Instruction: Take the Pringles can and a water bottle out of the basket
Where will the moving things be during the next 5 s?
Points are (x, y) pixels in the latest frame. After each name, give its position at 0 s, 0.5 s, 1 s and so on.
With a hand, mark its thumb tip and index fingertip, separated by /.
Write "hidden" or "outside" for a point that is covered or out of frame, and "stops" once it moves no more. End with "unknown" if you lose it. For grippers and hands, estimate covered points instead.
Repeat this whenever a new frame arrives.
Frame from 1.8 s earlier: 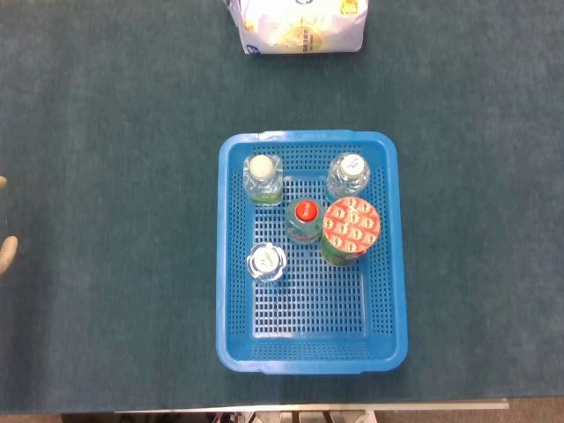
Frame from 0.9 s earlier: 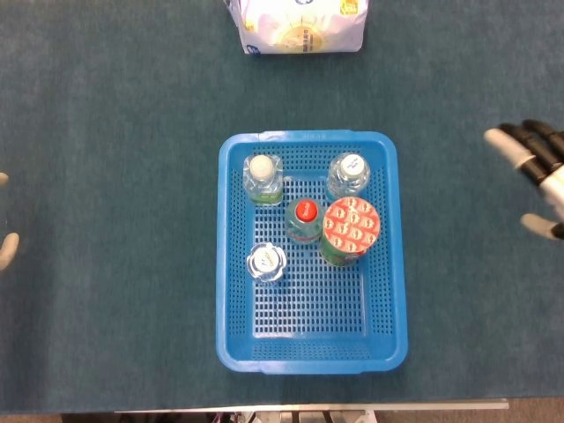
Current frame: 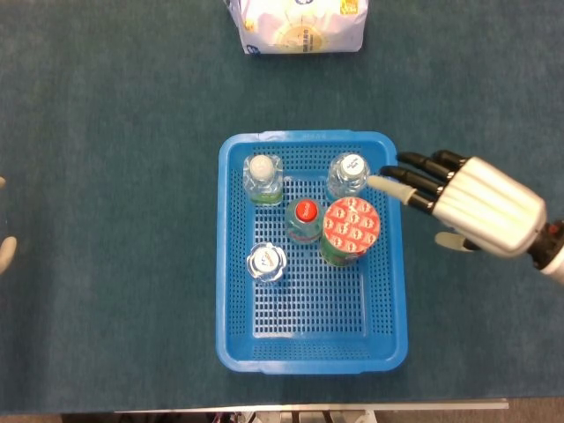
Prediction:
green Pringles can: (349, 231) (349, 231) (346, 233) (343, 236) (342, 237) (346, 238) (347, 230) (369, 213) (425, 215) (494, 235) (518, 236)
water bottle with red cap: (304, 220) (304, 220) (302, 219) (302, 219) (301, 219) (302, 219) (294, 216) (284, 216) stops
left robot hand: (11, 241)/(2, 182) (6, 244)/(0, 185) (2, 246)/(0, 187) (2, 245)/(0, 186) (1, 246)/(0, 187) (0, 246)/(0, 188) (1, 245)/(0, 187) (6, 243)/(0, 185) (17, 240)/(8, 182) (18, 240)/(11, 182) (23, 241)/(16, 182)
right robot hand: (438, 238)/(370, 181) (397, 234)/(322, 182) (369, 241)/(291, 189) (371, 253)/(296, 206) (370, 257)/(304, 219) (368, 256)/(315, 222) (368, 248)/(322, 211) (400, 236)/(348, 190) (458, 245)/(409, 190) (511, 265)/(484, 207) (535, 267)/(515, 209)

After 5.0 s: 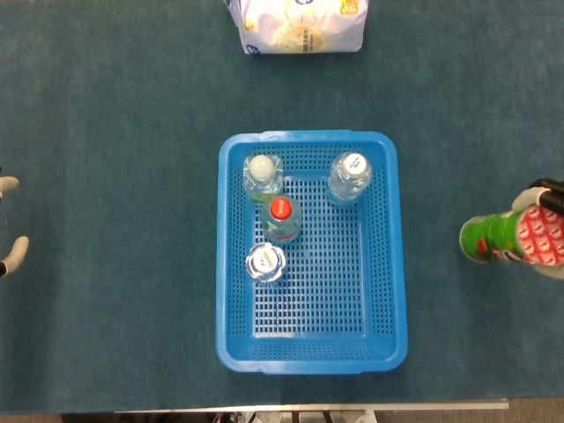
green Pringles can: (518, 236) (519, 249) (521, 258) (518, 254) stops
blue-label water bottle with white cap: (349, 178) (349, 178) (349, 178) (349, 178) (349, 178) (349, 178) (349, 178) (350, 181) (359, 187) (357, 179) (360, 169)
left robot hand: (23, 241)/(16, 182) (21, 242)/(12, 184) (19, 243)/(11, 185) (15, 239)/(7, 181) (10, 233)/(3, 174) (5, 233)/(1, 174) (1, 239)/(0, 180) (0, 245)/(0, 185) (0, 247)/(0, 187) (1, 245)/(0, 186) (3, 242)/(0, 184)
right robot hand: (535, 267)/(515, 209) (529, 266)/(497, 182) (517, 244)/(486, 146) (465, 213)/(417, 129) (422, 198)/(358, 130) (397, 198)/(329, 144) (387, 199)/(323, 156) (383, 200)/(327, 164) (383, 201)/(340, 171) (380, 195)/(342, 162) (384, 187)/(350, 151)

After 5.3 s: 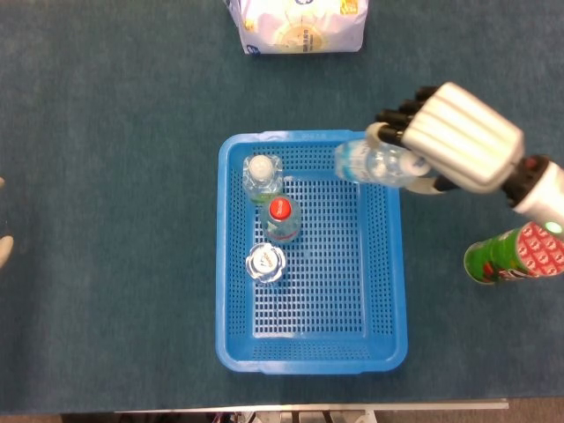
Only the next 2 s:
blue-label water bottle with white cap: (382, 163) (464, 180) (489, 198) (487, 211) (487, 212)
left robot hand: (8, 240)/(0, 182) (16, 239)/(11, 182) (19, 240)/(14, 182) (17, 238)/(12, 182) (16, 235)/(10, 179)
right robot hand: (406, 185)/(374, 145) (486, 208)/(462, 160) (513, 214)/(484, 151) (530, 201)/(496, 116) (550, 186)/(524, 100)

